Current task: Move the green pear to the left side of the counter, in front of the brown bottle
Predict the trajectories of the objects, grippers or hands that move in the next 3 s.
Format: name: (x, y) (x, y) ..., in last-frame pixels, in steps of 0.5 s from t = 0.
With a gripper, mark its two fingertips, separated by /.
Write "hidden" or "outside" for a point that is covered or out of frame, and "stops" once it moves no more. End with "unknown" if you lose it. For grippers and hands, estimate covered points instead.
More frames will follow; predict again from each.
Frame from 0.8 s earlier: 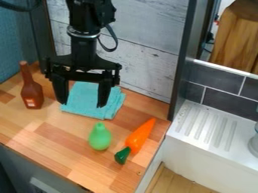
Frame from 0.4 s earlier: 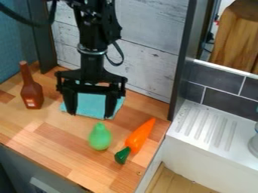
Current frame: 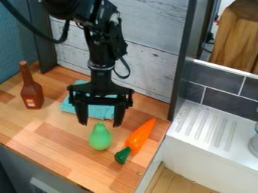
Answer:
green pear: (100, 137) (95, 136) (72, 130) (49, 123) (25, 116) (18, 118) (10, 120)
black robot gripper: (84, 125)/(116, 127) (80, 131)/(109, 134) (59, 124)/(84, 127) (37, 118)/(58, 121) (16, 112)/(33, 114) (9, 113)/(24, 115) (3, 115)/(16, 117)

